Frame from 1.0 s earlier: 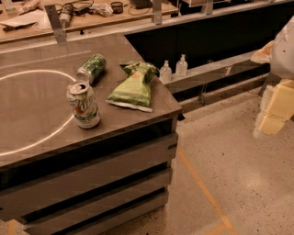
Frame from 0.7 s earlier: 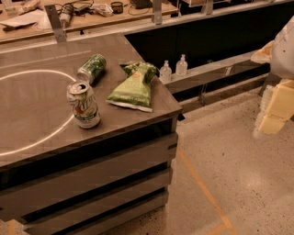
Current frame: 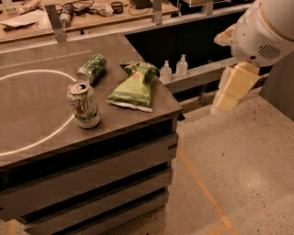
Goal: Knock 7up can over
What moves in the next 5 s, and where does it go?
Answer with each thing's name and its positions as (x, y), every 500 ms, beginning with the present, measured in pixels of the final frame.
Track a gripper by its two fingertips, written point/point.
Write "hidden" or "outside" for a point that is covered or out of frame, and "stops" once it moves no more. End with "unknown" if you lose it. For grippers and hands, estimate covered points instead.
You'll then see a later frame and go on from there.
robot gripper with yellow fingers: (215, 112)/(216, 40) (172, 93)/(176, 25) (136, 83)/(143, 23) (114, 87)/(126, 33) (102, 92)/(112, 39) (95, 100)/(105, 50) (85, 110)/(96, 62) (74, 112)/(84, 72) (69, 106)/(75, 84) (70, 107)/(77, 85) (73, 106)/(79, 83)

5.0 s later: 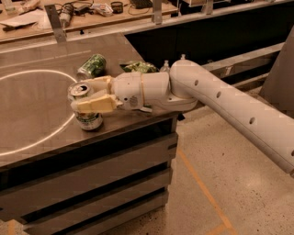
silver 7up can: (85, 106) (88, 95) (88, 87) (88, 92) (87, 96) (86, 102) (85, 109) stops
robot gripper with yellow fingers: (73, 106)/(79, 83) (75, 95)/(79, 74) (73, 90)/(77, 70) (73, 98)/(76, 78) (72, 106)/(74, 87) (71, 115)/(73, 95) (71, 122)/(73, 102) (71, 129)/(73, 102) (73, 137)/(75, 90) (73, 136)/(75, 88) (73, 130)/(76, 84)

